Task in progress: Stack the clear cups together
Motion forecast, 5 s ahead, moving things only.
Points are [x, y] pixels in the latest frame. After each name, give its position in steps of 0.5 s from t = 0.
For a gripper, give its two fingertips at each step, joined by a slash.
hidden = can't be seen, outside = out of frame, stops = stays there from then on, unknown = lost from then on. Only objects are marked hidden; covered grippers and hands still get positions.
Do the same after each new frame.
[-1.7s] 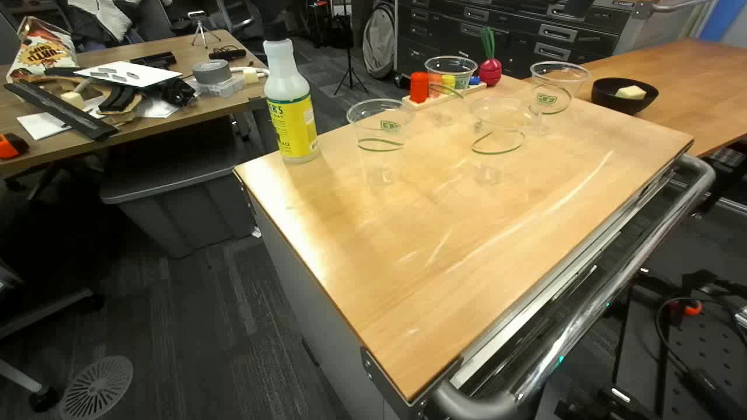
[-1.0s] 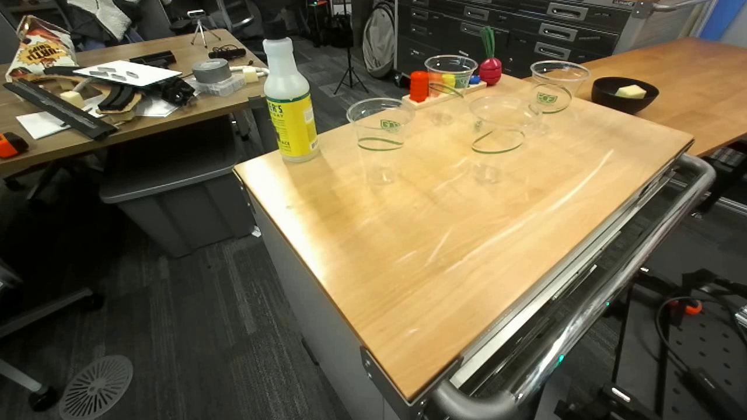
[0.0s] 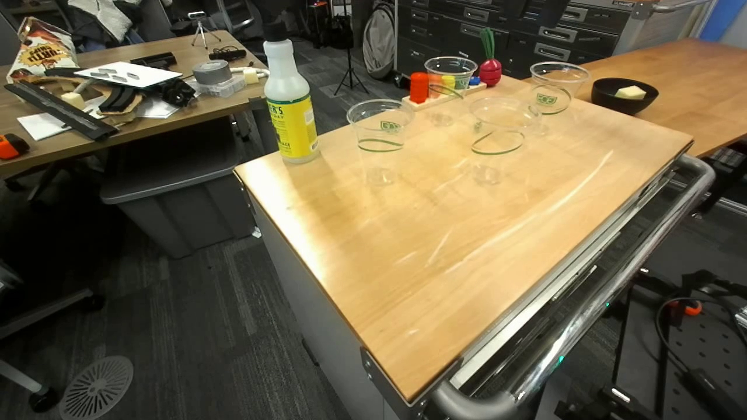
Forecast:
clear plastic cup: [381, 141] [381, 141] [381, 141] [381, 141] [380, 140] [380, 133] [391, 78] [411, 38] [440, 16] [453, 18] [455, 37]
gripper: [542, 28]/[511, 21] [472, 52]/[428, 59] [445, 68]/[401, 90] [429, 92]/[386, 110] [421, 114]/[398, 122] [406, 119]/[402, 120] [416, 87]/[413, 87] outside outside [490, 5]/[487, 4] [487, 32]/[484, 31]

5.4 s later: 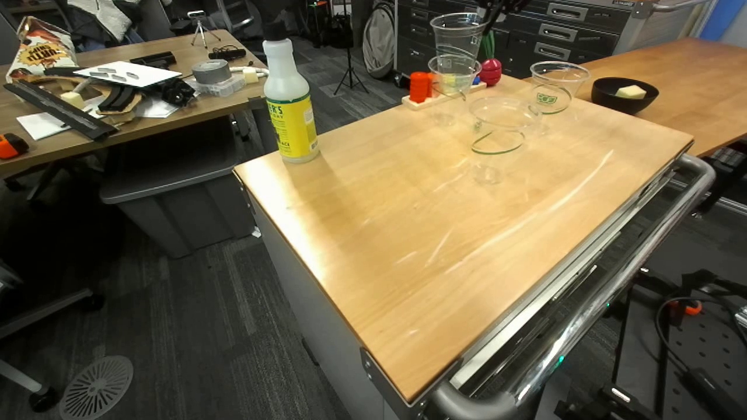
clear plastic cup: [456, 52] [454, 68] [451, 83] [451, 85] [451, 85] [447, 74] [441, 59] [443, 39] [473, 16] [523, 9] [541, 36]
clear plastic cup: [451, 90] [450, 90] [449, 90] [449, 90] [449, 90] [446, 79] [441, 65] [443, 46] [471, 23] [520, 17] [538, 45]
gripper: [484, 39]/[481, 38] [494, 40]/[470, 35] [510, 43]/[461, 37] [504, 59]/[455, 60] [496, 73]/[461, 75] [479, 75]/[472, 75] [465, 60]/[462, 60] [472, 27]/[468, 26] outside outside outside

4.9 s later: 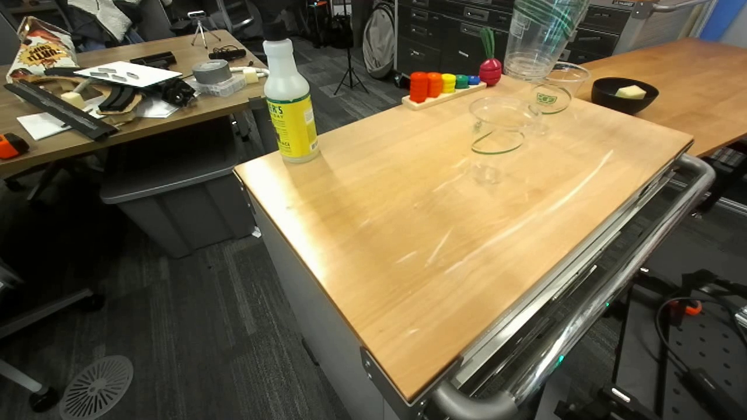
clear plastic cup: [545, 26] [530, 64] [517, 97] [514, 110] [511, 123] [509, 129] stops
clear plastic cup: [542, 34] [527, 73] [515, 105] [512, 117] [509, 128] [508, 134] stops
gripper: outside [565, 42]/[561, 41] [554, 70]/[546, 69] [564, 66]/[529, 58] [586, 41]/[532, 38] [597, 40]/[543, 38] [563, 47]/[513, 46] [553, 64]/[504, 60] [547, 77]/[511, 76] [521, 87]/[514, 87] [531, 80]/[527, 81]

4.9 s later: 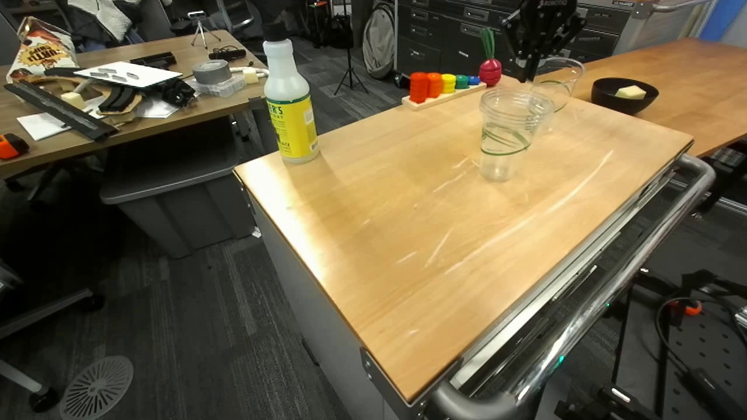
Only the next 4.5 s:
clear plastic cup: [551, 93] [565, 87] [561, 22] [540, 20] [528, 26] [540, 50] [541, 71] [528, 82] [514, 107] [510, 128]
gripper: [526, 83]/[522, 83] [549, 72]/[545, 73] outside outside outside [524, 8]/[519, 9] [527, 31]/[523, 32] [513, 45]/[510, 46] [510, 43]/[489, 49] [526, 0]/[479, 8]

